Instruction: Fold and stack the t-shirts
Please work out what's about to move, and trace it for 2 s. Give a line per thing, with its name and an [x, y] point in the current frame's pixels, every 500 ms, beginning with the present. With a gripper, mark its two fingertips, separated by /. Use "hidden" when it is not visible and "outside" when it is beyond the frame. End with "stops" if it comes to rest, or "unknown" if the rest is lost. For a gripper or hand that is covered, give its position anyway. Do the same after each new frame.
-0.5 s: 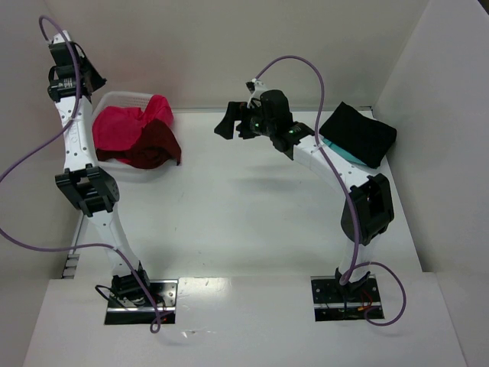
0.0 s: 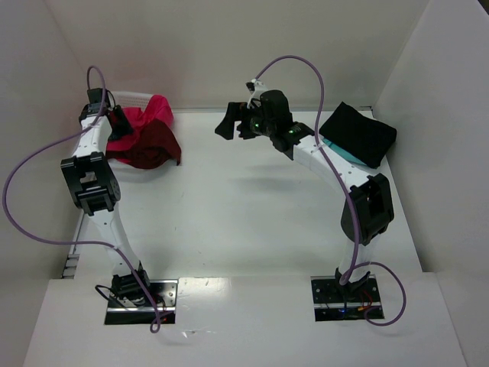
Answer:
robot's left gripper: [120, 138]/[131, 133] [124, 129]/[124, 129] [123, 115]/[123, 115] [122, 85]/[123, 84] [120, 125]/[141, 117]

